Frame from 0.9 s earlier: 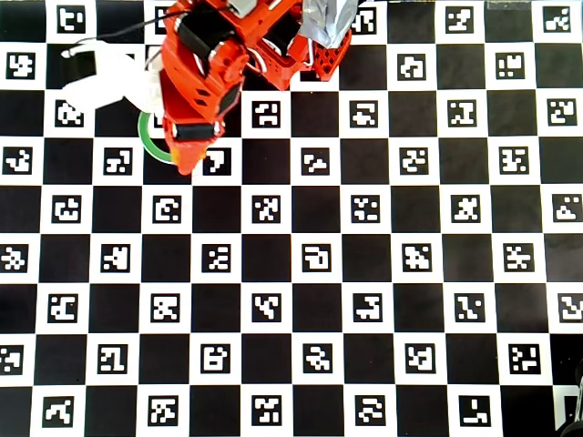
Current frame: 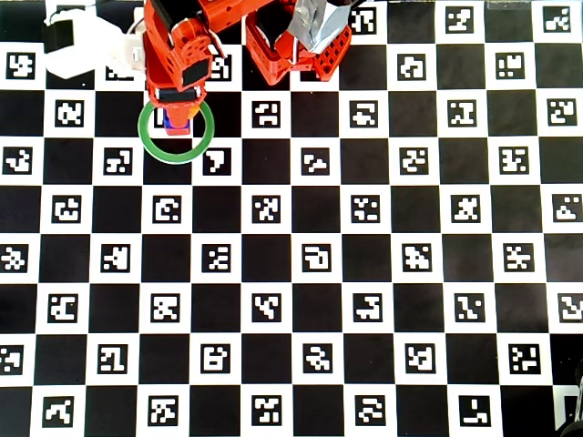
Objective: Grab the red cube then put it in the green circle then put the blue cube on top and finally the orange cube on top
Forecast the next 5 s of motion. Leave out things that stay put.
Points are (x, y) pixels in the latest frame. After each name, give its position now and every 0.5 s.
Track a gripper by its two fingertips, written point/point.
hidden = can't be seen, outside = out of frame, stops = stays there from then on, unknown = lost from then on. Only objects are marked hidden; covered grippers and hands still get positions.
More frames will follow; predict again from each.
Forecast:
orange cube: (185, 106) (187, 109) (183, 108) (178, 106) (175, 105) stops
red robot gripper: (179, 127)/(183, 98) (182, 131)/(185, 101) (177, 130)/(181, 101) (173, 134)/(177, 98) (172, 146)/(176, 97) (173, 157)/(177, 98) (175, 165)/(185, 105) (185, 172)/(197, 115) (227, 171)/(230, 136) (268, 171)/(263, 157) (292, 169)/(282, 168)

